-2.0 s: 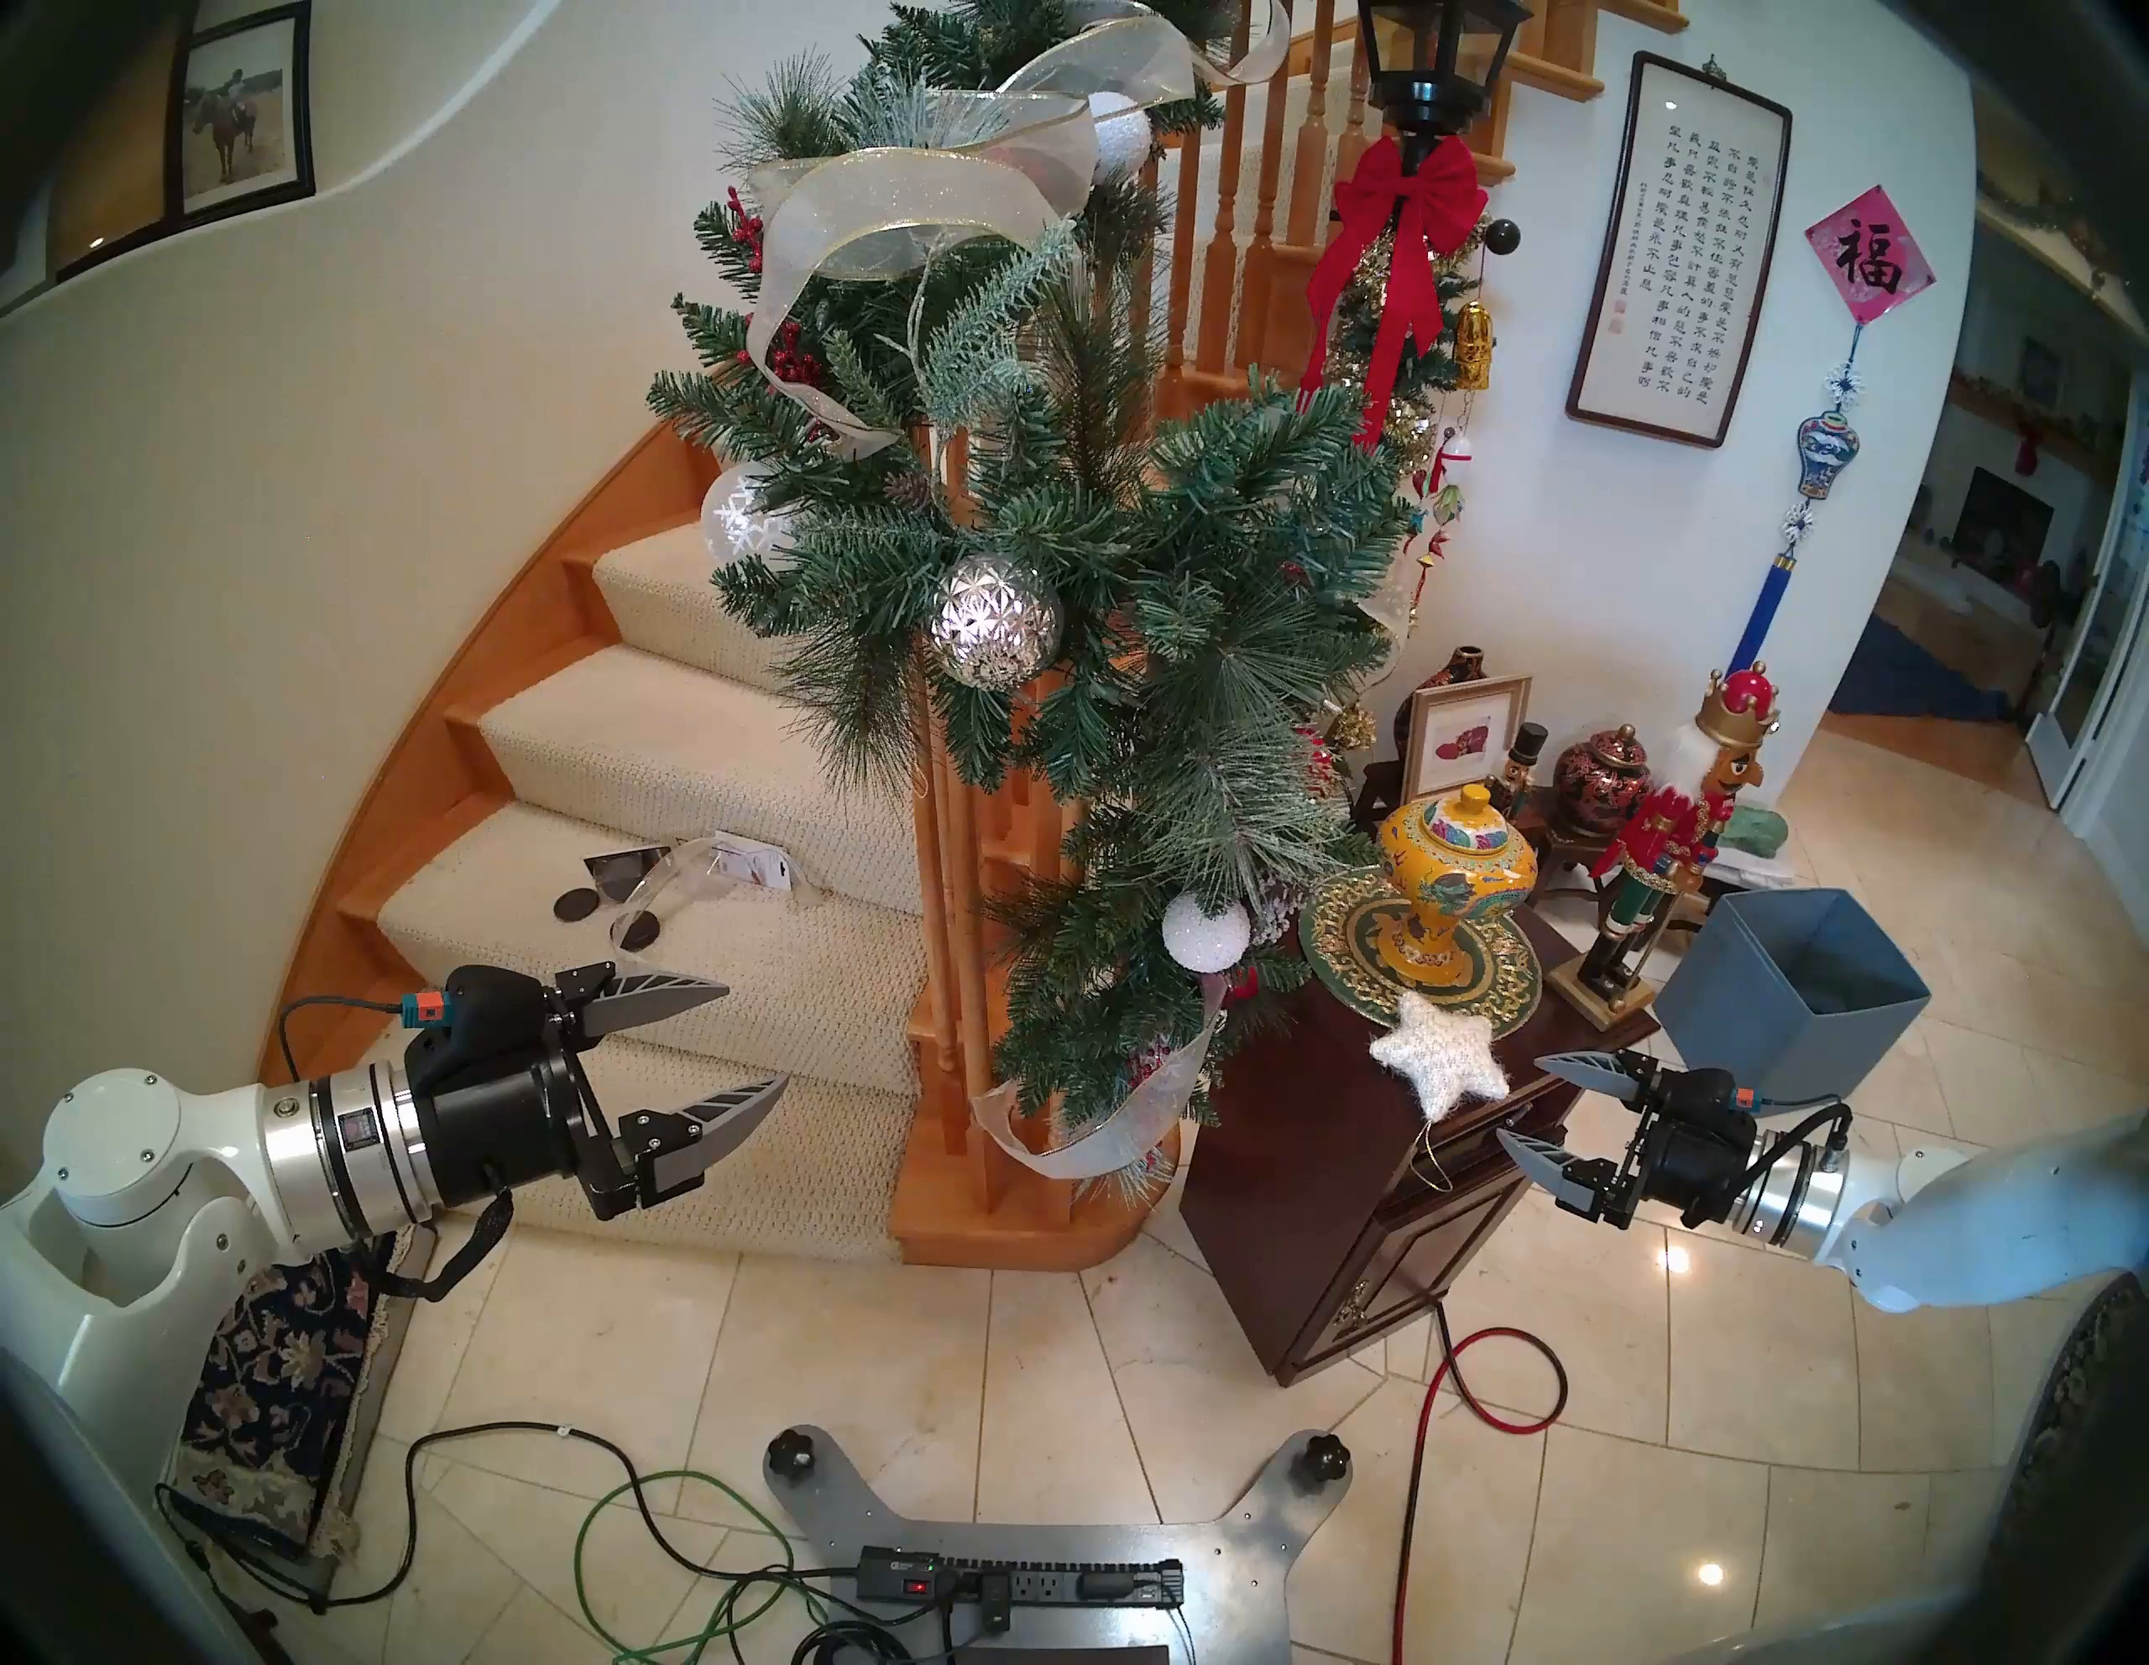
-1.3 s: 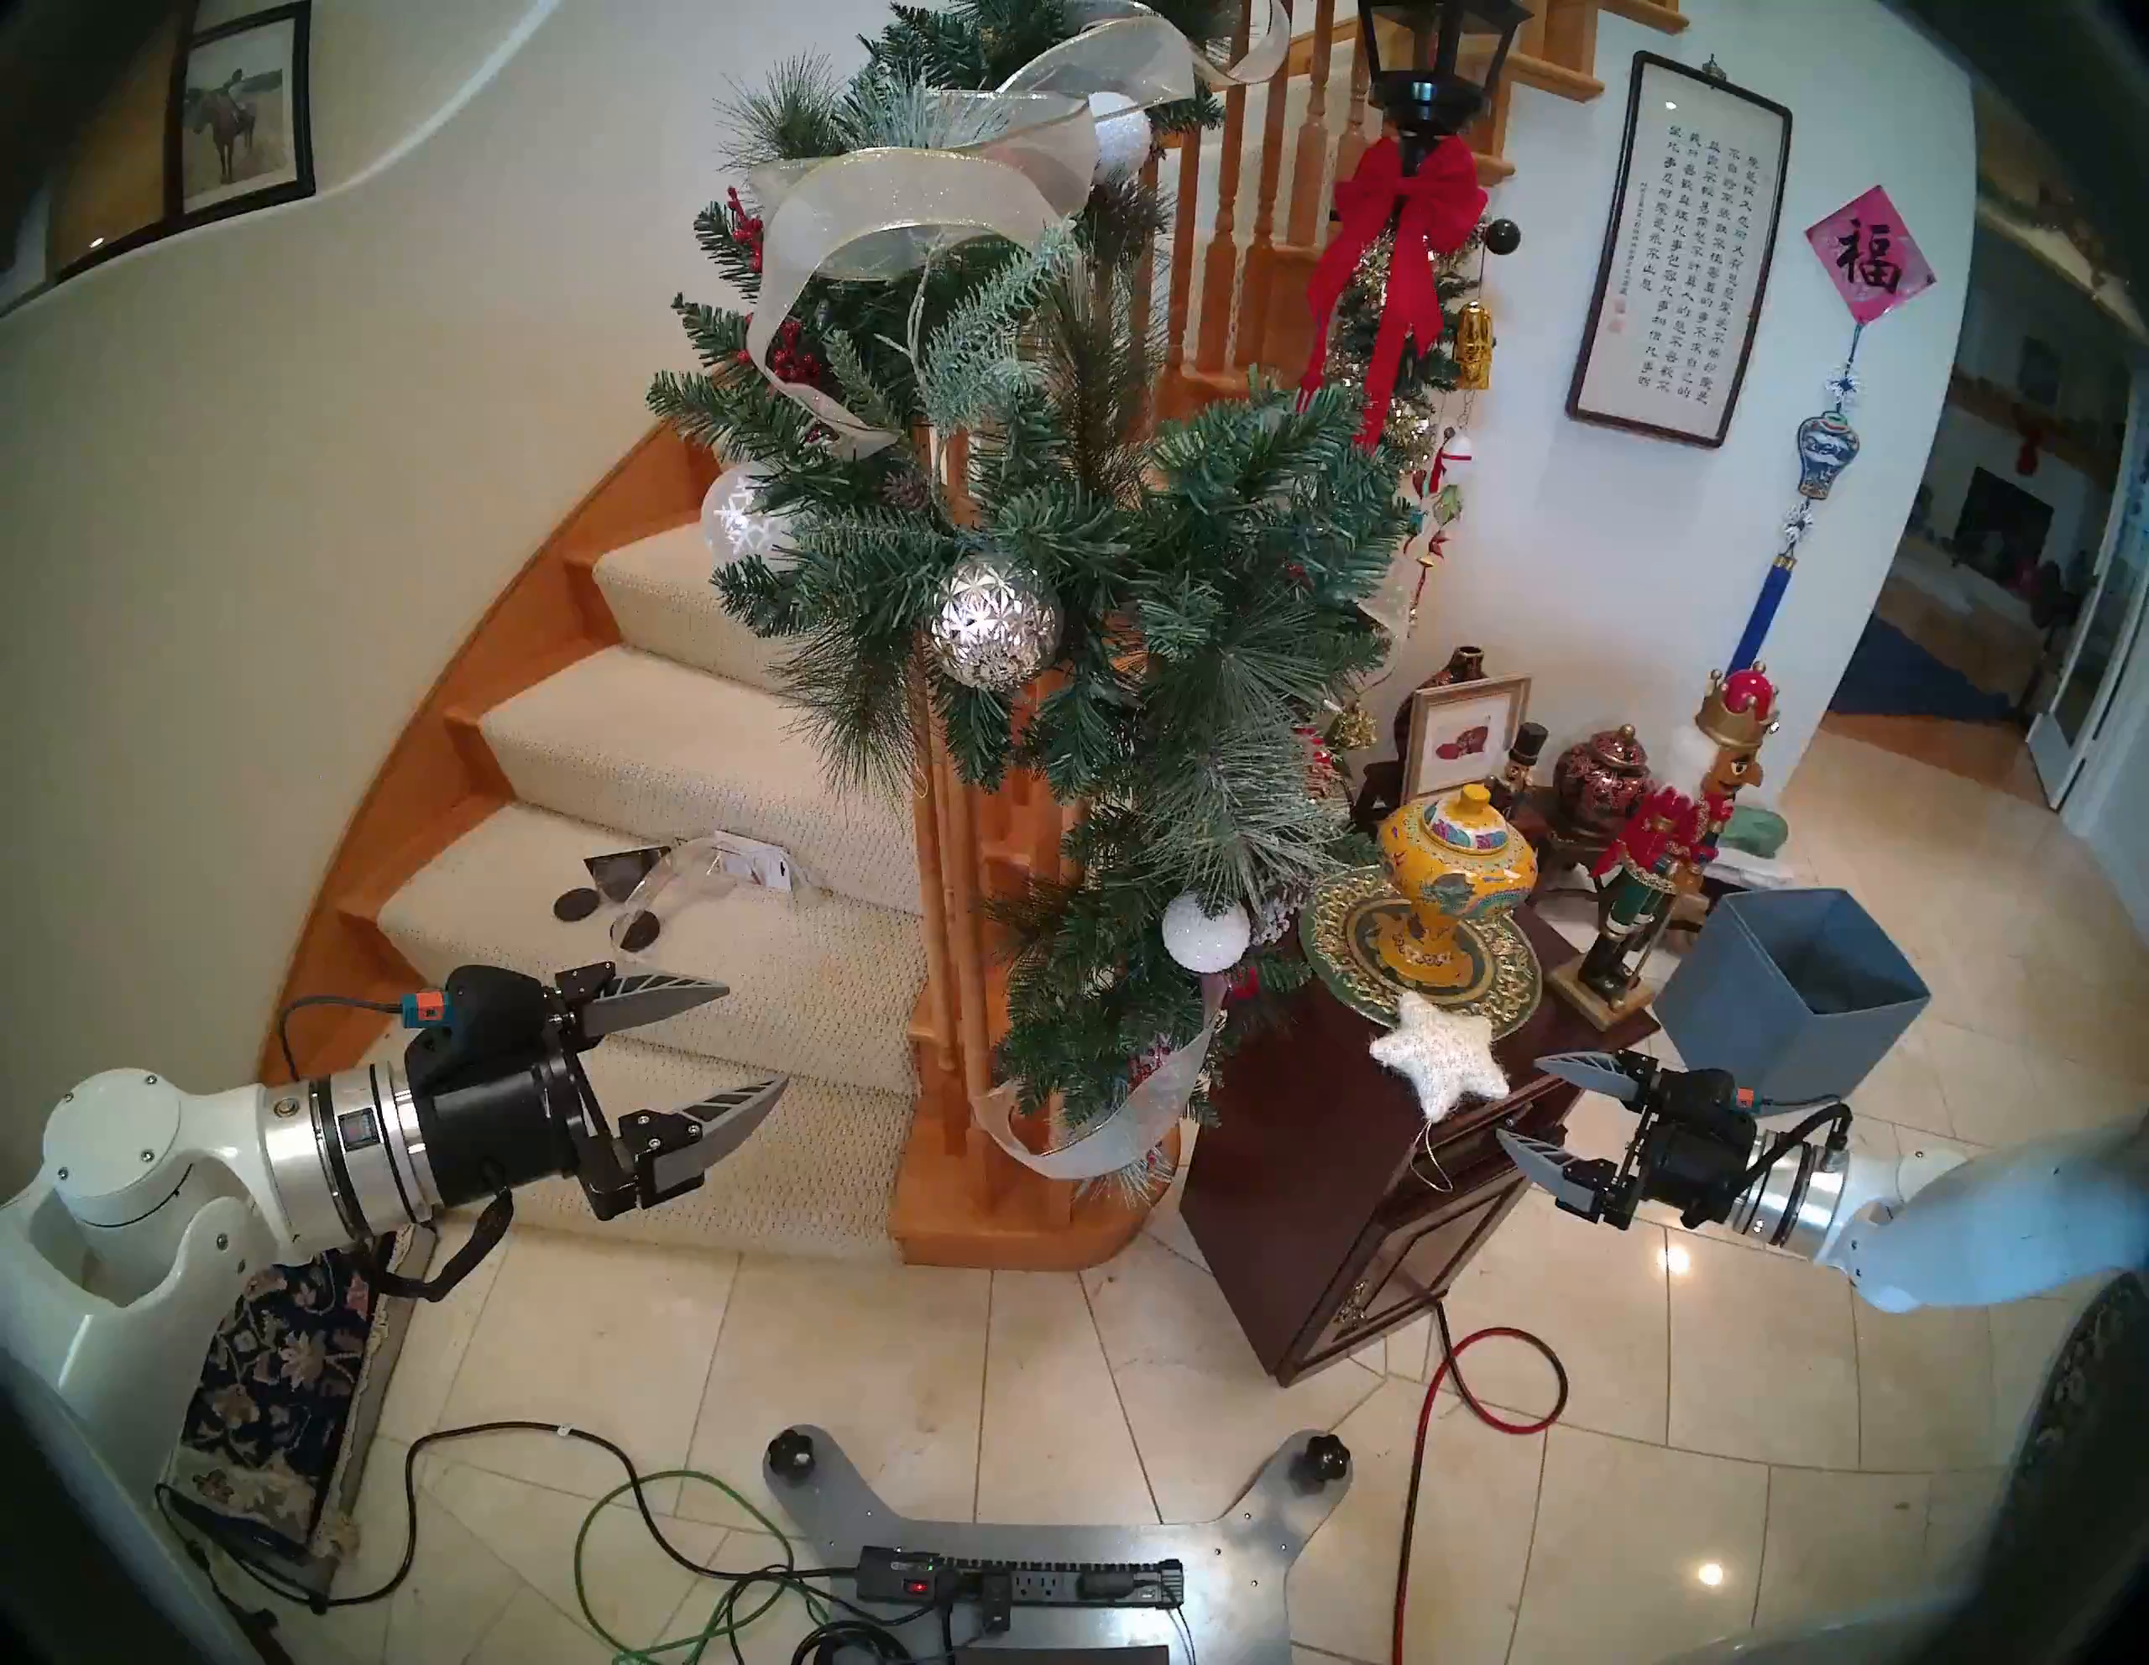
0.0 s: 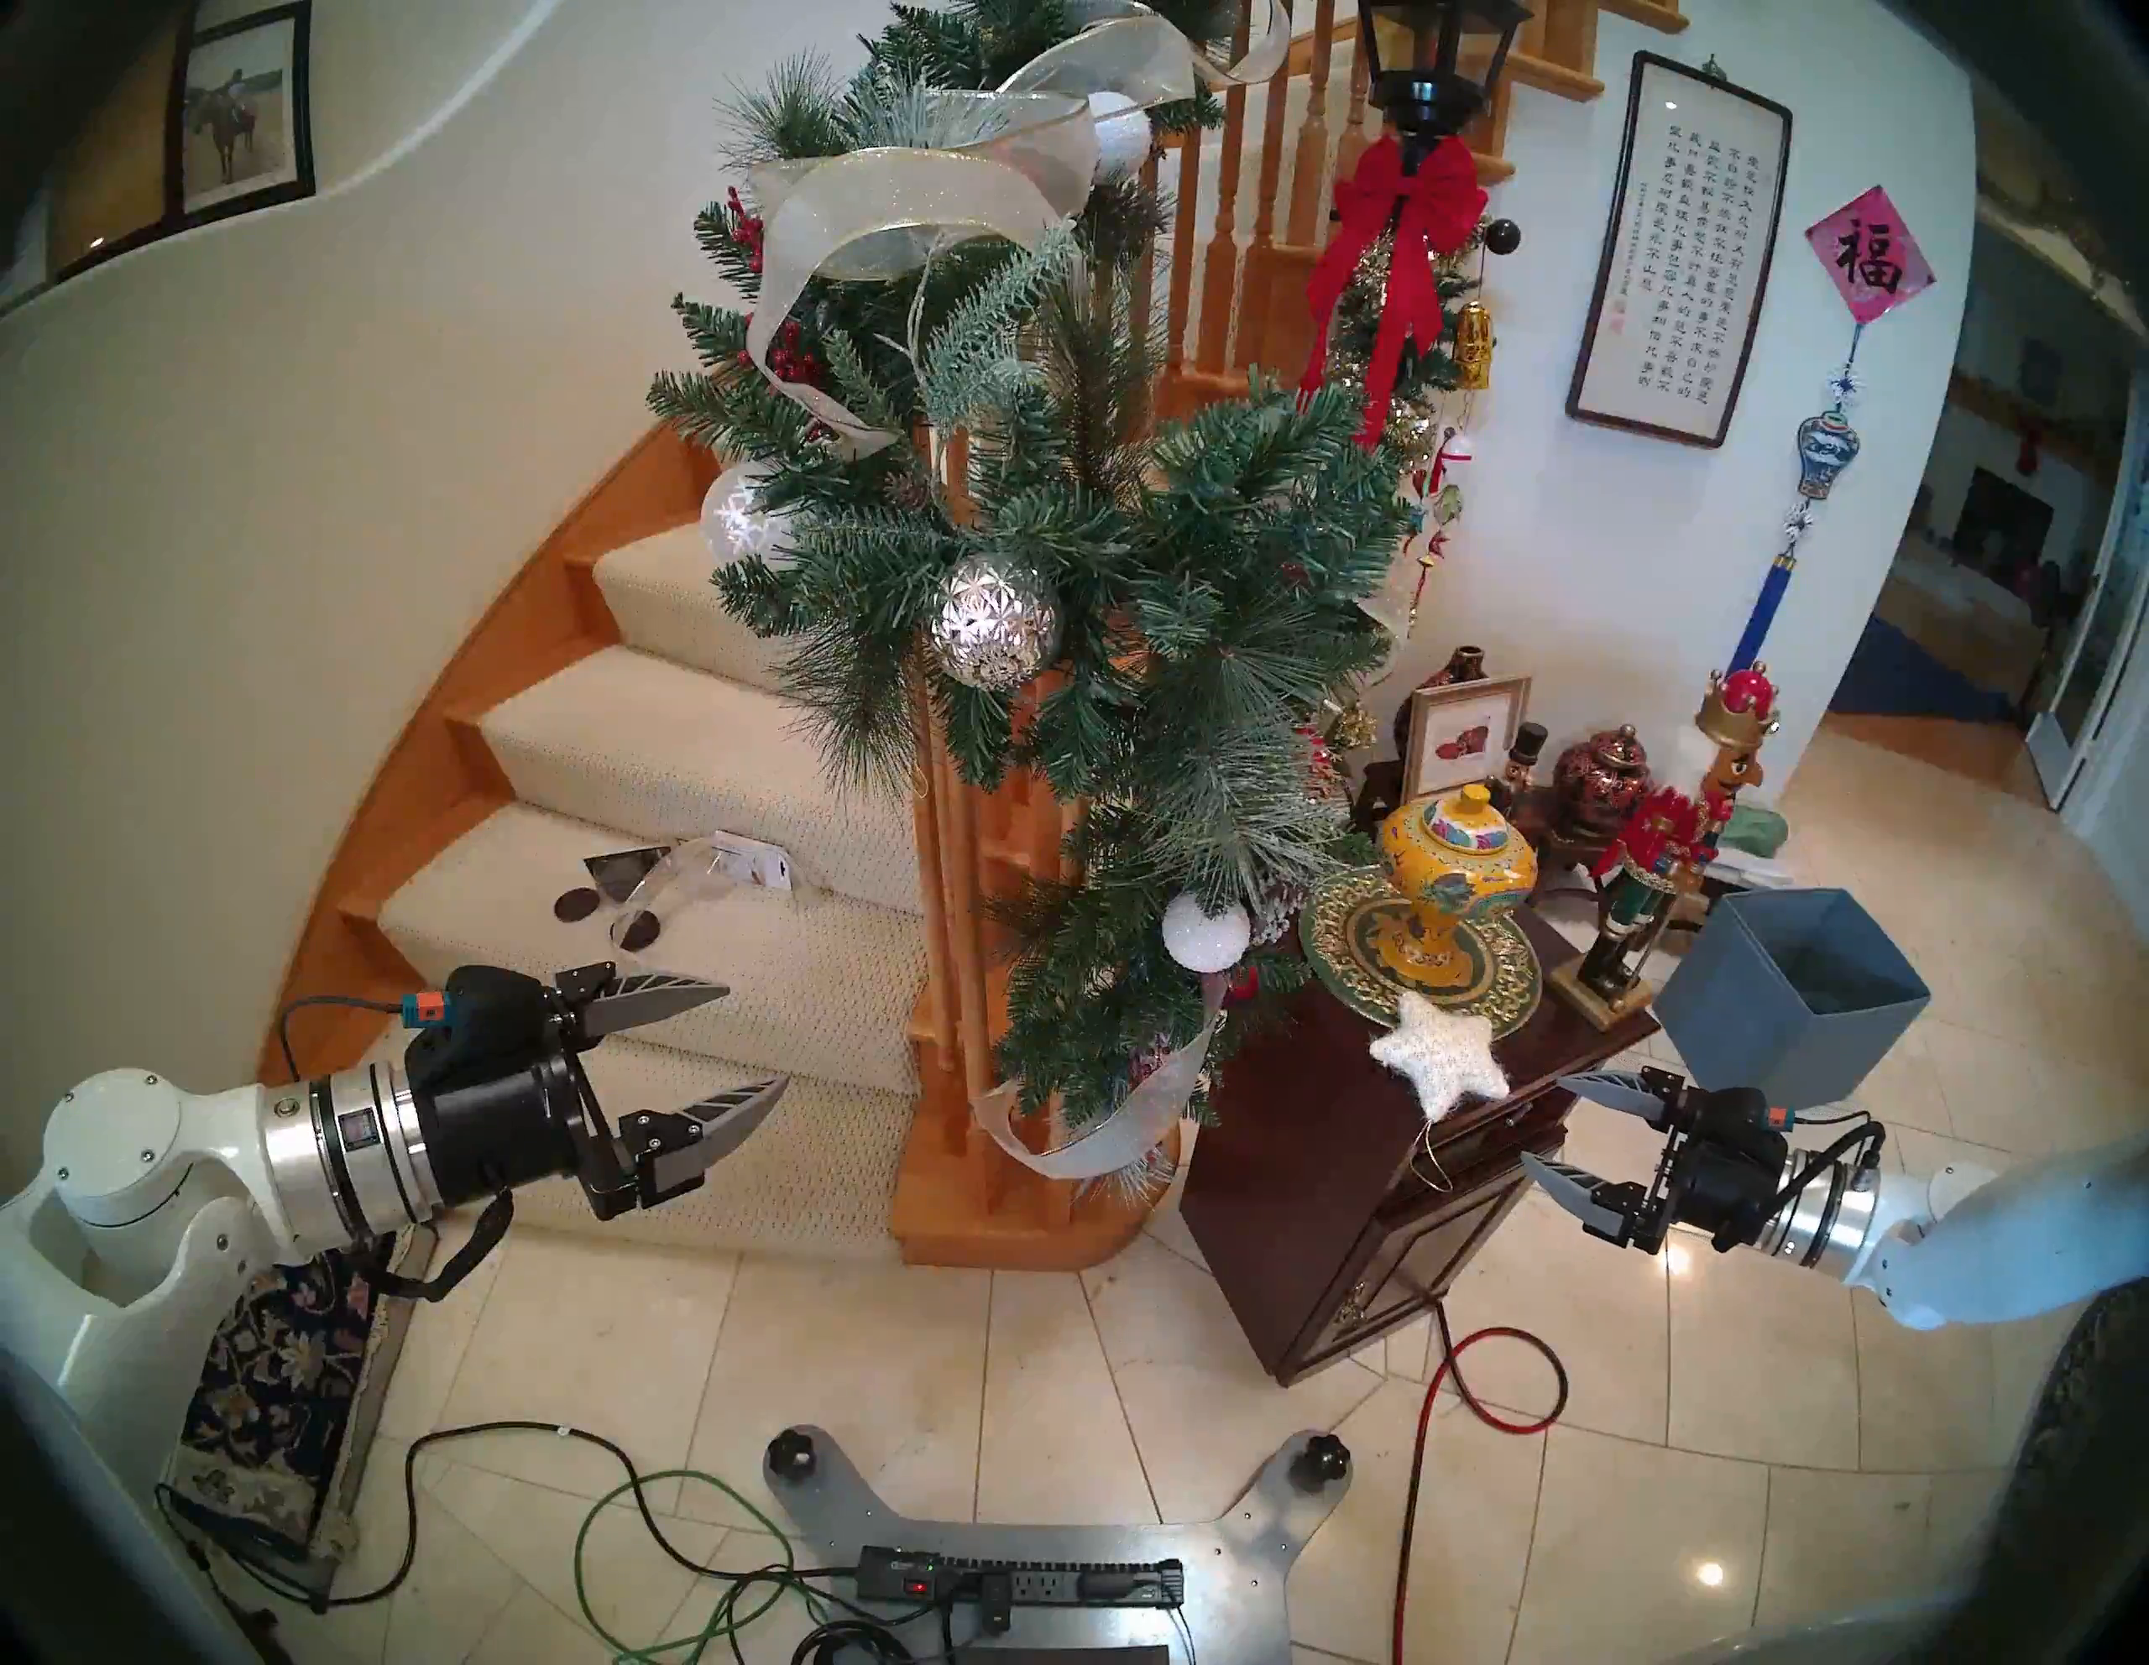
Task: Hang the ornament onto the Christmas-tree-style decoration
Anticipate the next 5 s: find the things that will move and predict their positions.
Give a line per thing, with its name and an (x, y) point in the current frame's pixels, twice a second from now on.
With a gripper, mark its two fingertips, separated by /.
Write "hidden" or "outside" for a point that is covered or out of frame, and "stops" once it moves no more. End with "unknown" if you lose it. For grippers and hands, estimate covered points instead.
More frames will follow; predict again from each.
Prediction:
robot's right gripper: (1611, 1103)/(1580, 1175) (1638, 1120)/(1609, 1195) (1634, 1127)/(1604, 1203) (1628, 1131)/(1599, 1205) (1611, 1142)/(1586, 1216) (1581, 1150)/(1558, 1224) (1549, 1157)/(1526, 1235) (1540, 1150)/(1514, 1231) (1537, 1145)/(1509, 1230) (1540, 1136)/(1511, 1222) (1561, 1117)/(1528, 1196)

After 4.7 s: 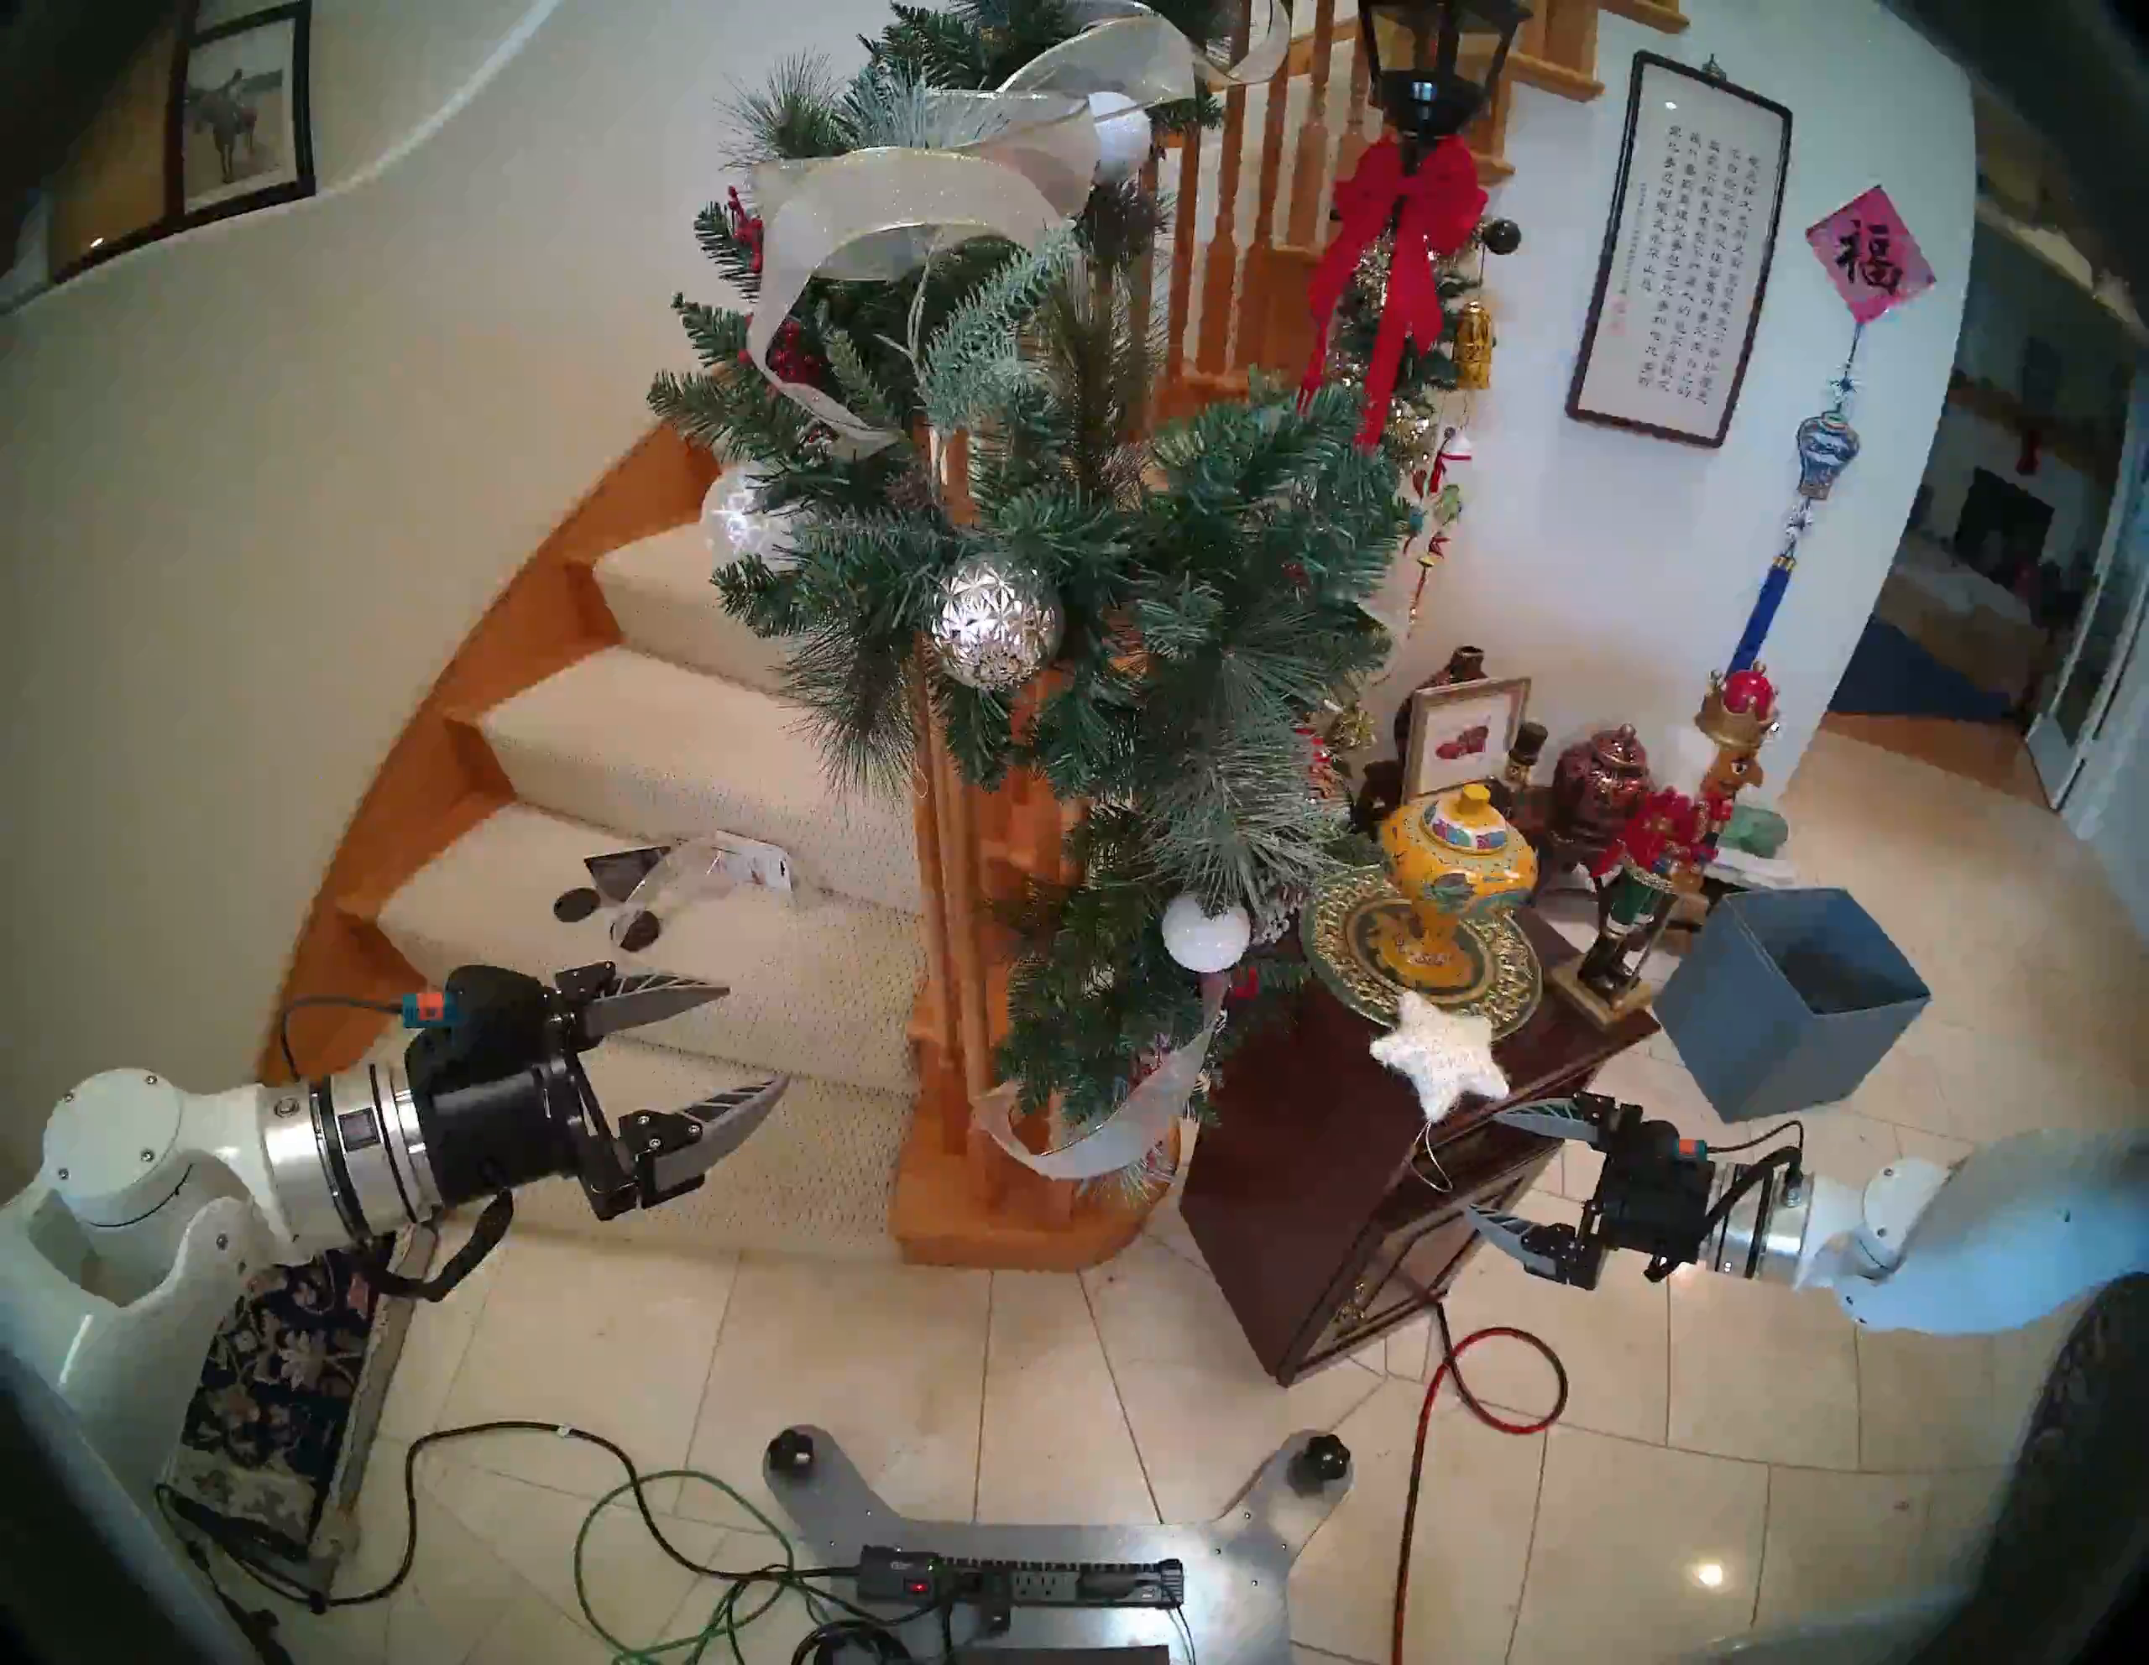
robot's right gripper: (1544, 1134)/(1515, 1218) (1569, 1094)/(1534, 1171) (1575, 1066)/(1540, 1141) (1558, 1055)/(1523, 1128) (1544, 1044)/(1508, 1114) (1539, 1048)/(1503, 1119) (1558, 1046)/(1520, 1115) (1563, 1041)/(1523, 1107) (1549, 1043)/(1511, 1108) (1540, 1052)/(1501, 1116) (1539, 1058)/(1500, 1122)

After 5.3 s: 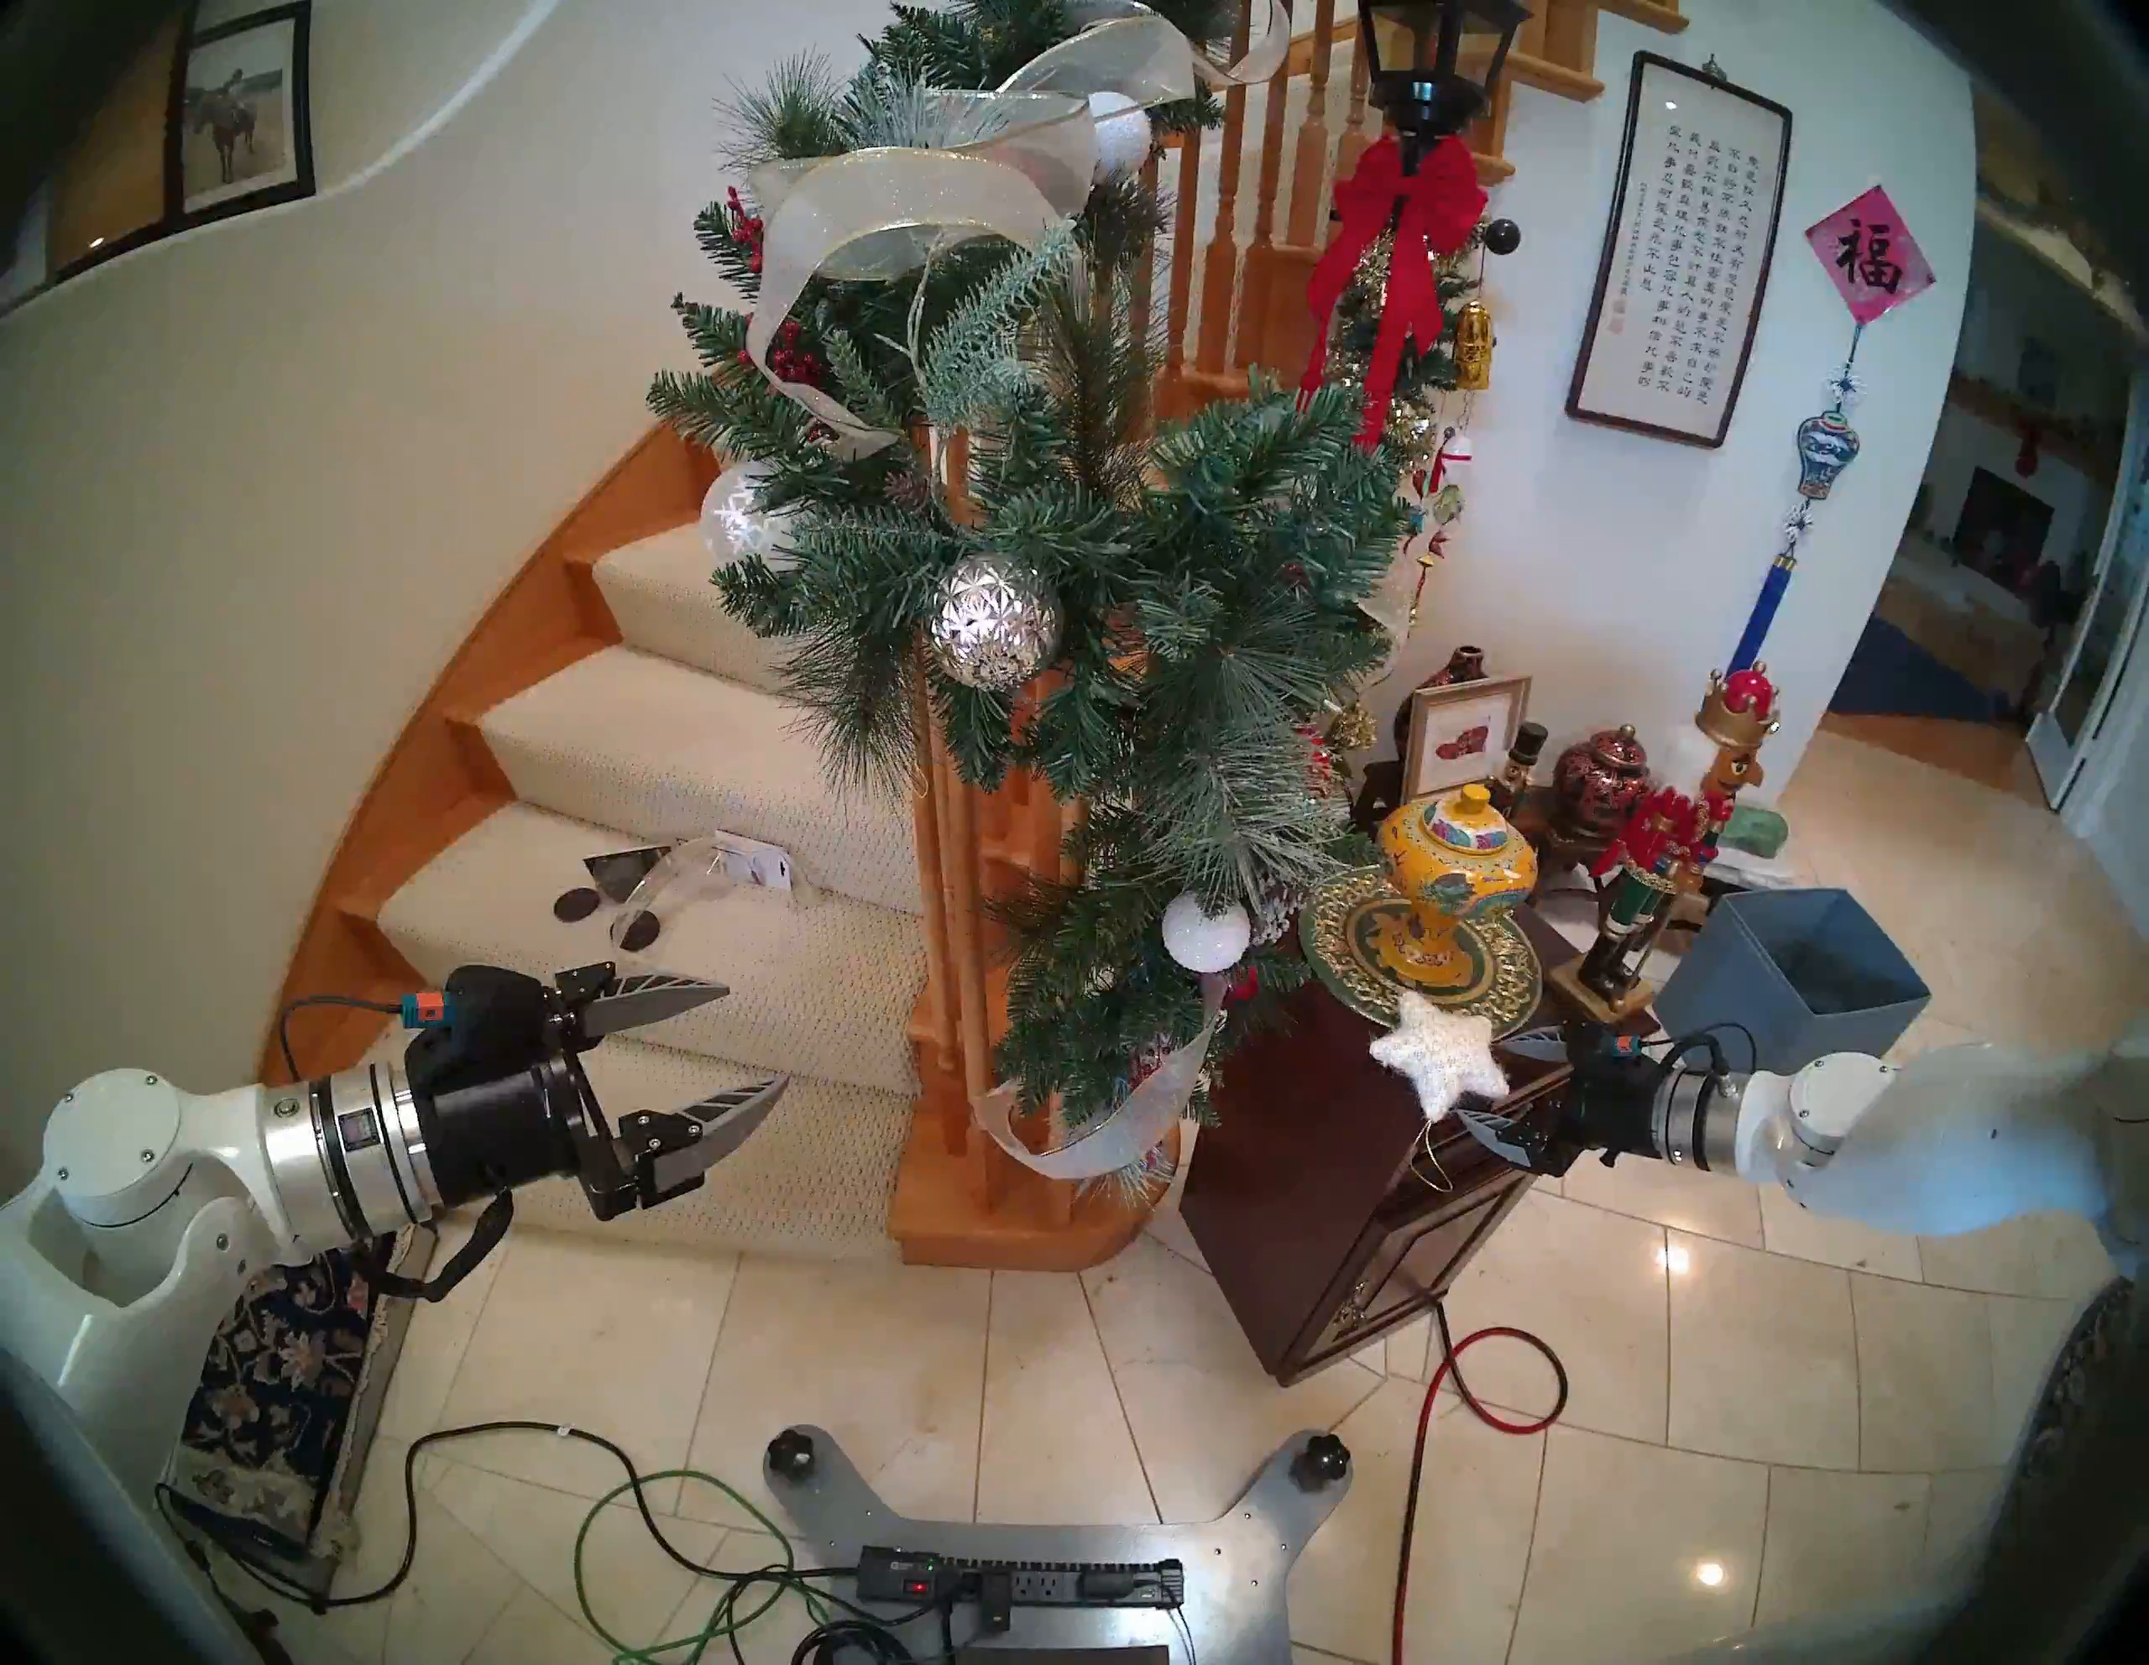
robot's right gripper: (1540, 1057)/(1502, 1121) (1541, 1057)/(1503, 1121) (1537, 1066)/(1509, 1111) (1532, 1076)/(1516, 1101) (1527, 1089)/(1526, 1090) (1520, 1098)/(1519, 1099) (1531, 1094)/(1530, 1095) (1533, 1087)/(1532, 1089) (1539, 1076)/(1515, 1107) stops

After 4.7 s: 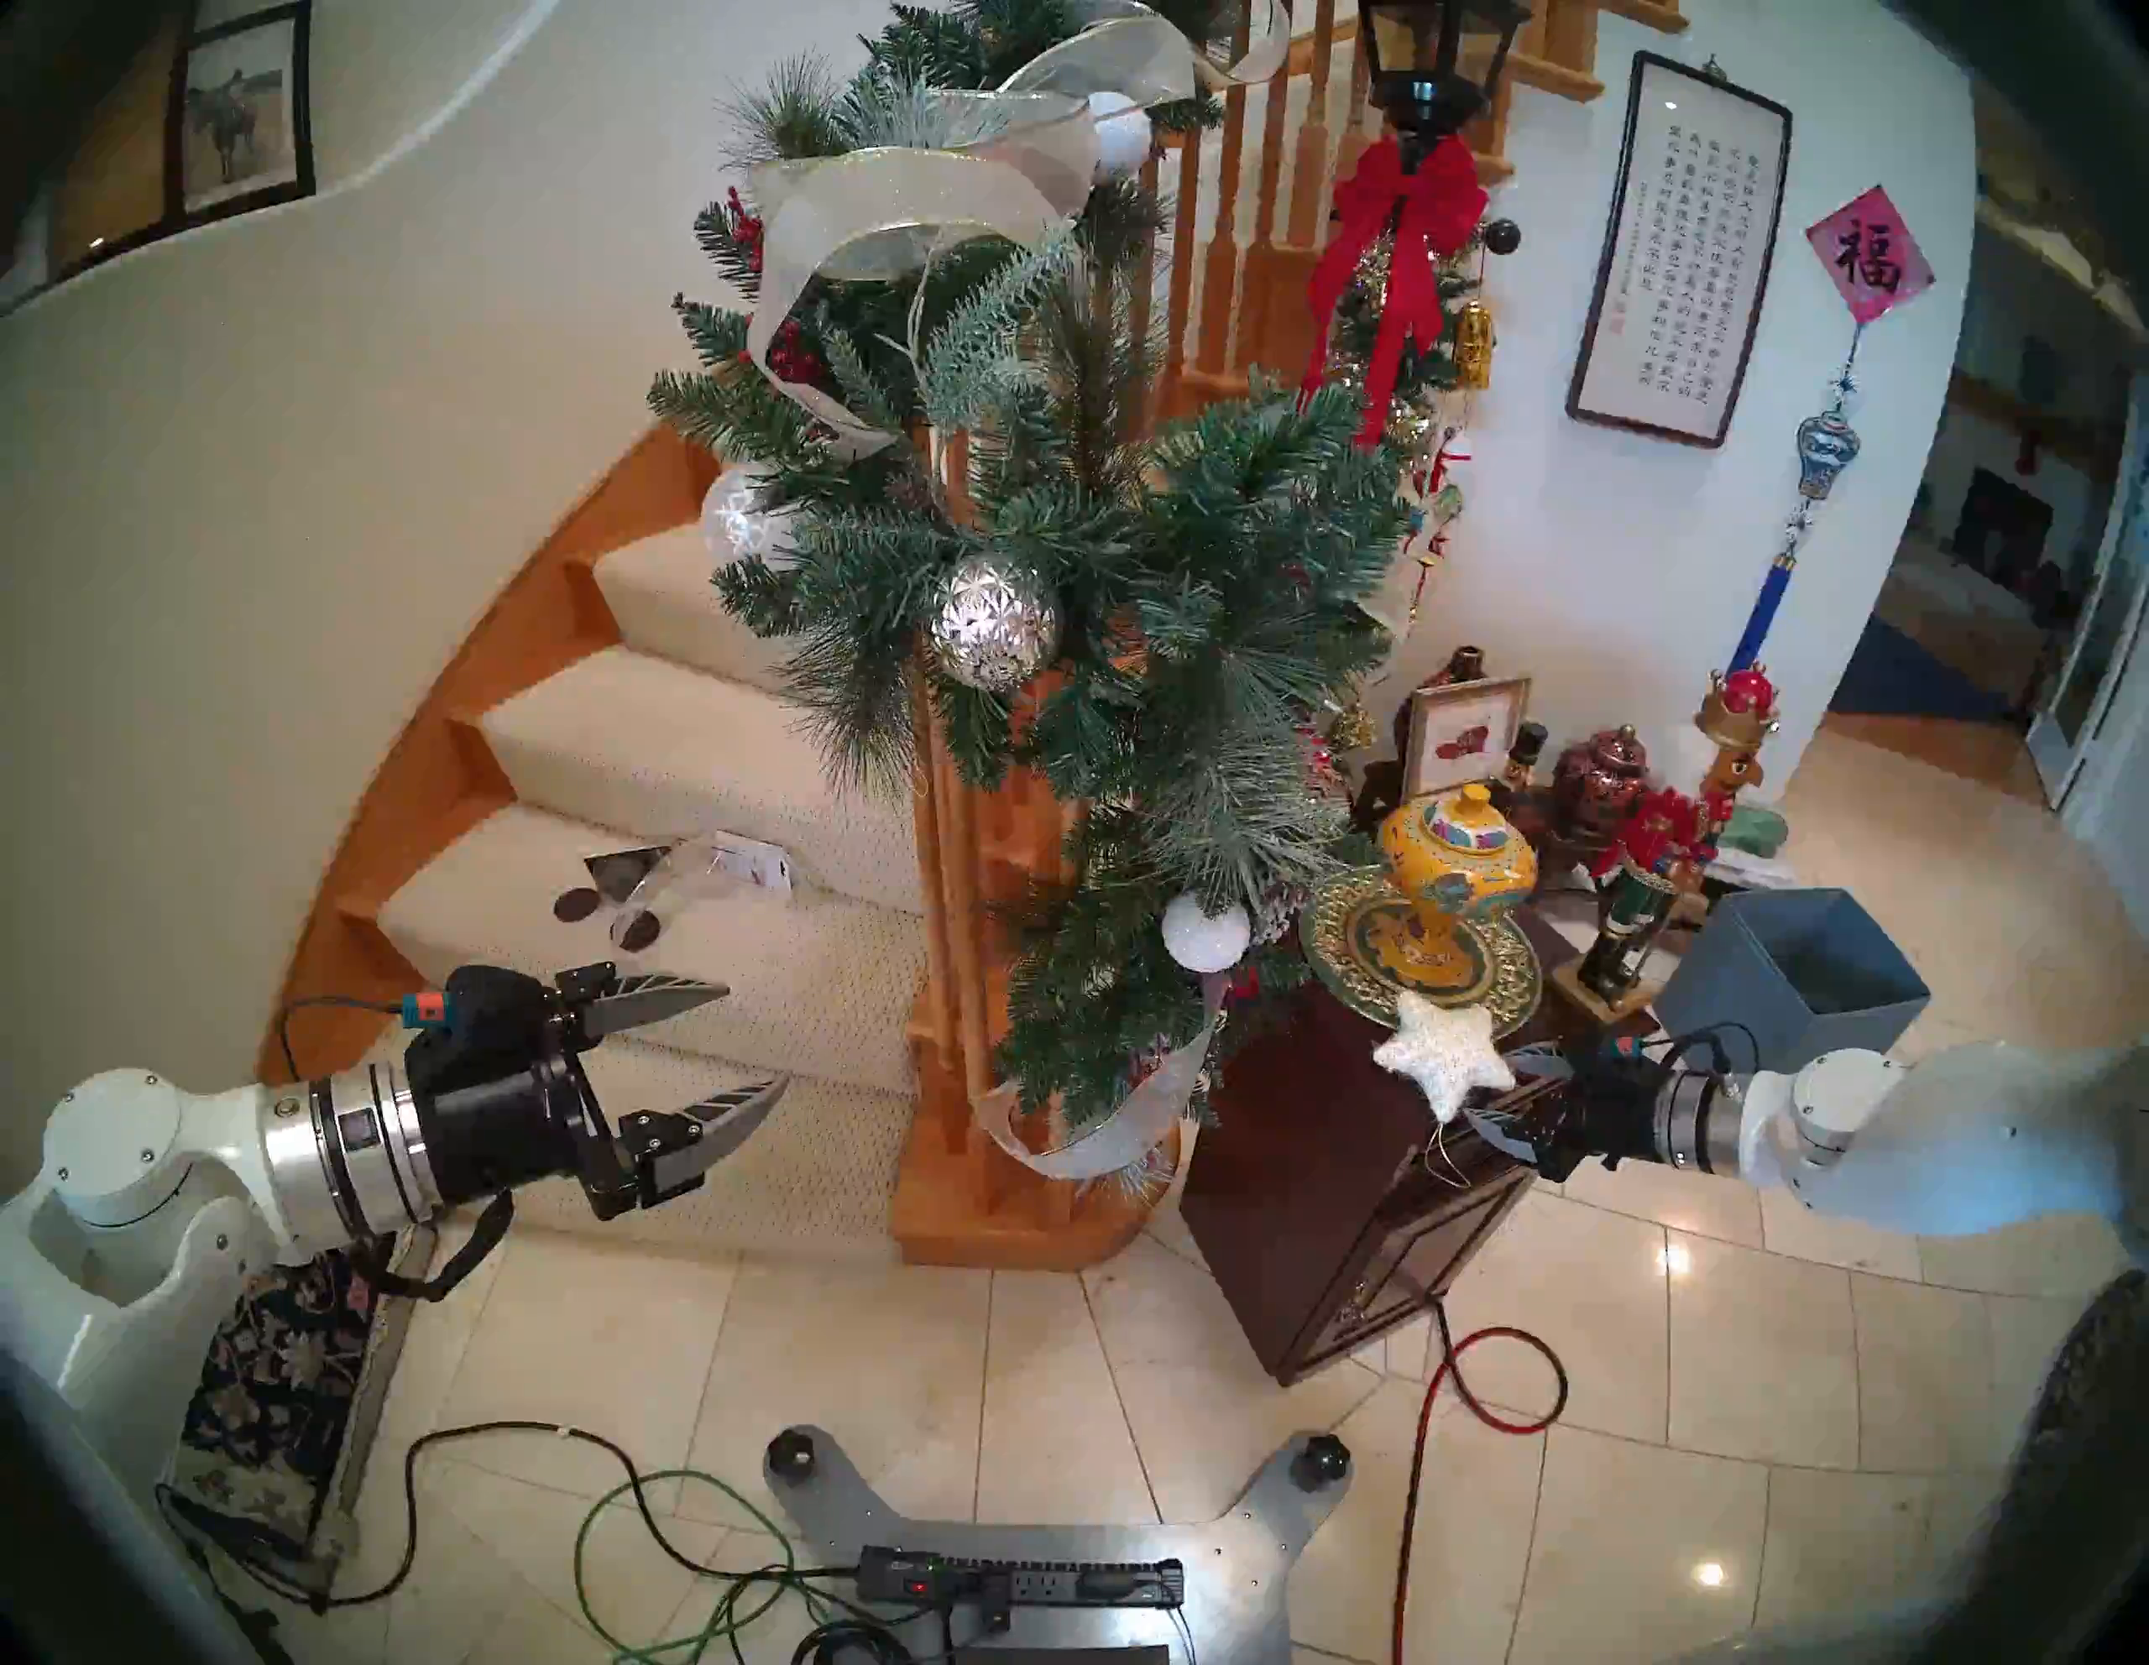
white star ornament: (1444, 1051) (1443, 1051) (1441, 1051) (1436, 1053) (1434, 1055) (1463, 1041) (1524, 1023) (1578, 1014) (1597, 975) (1615, 937) (1616, 929)
robot's right gripper: (1538, 1069)/(1505, 1123) (1540, 1066)/(1514, 1109) (1540, 1074)/(1526, 1097) (1530, 1078)/(1529, 1079) (1528, 1089)/(1527, 1091) (1553, 1078)/(1553, 1080) (1624, 1062)/(1623, 1064) (1680, 1071)/(1679, 1072) (1699, 1051)/(1698, 1052) (1715, 1009)/(1714, 1010) (1731, 993)/(1730, 995)

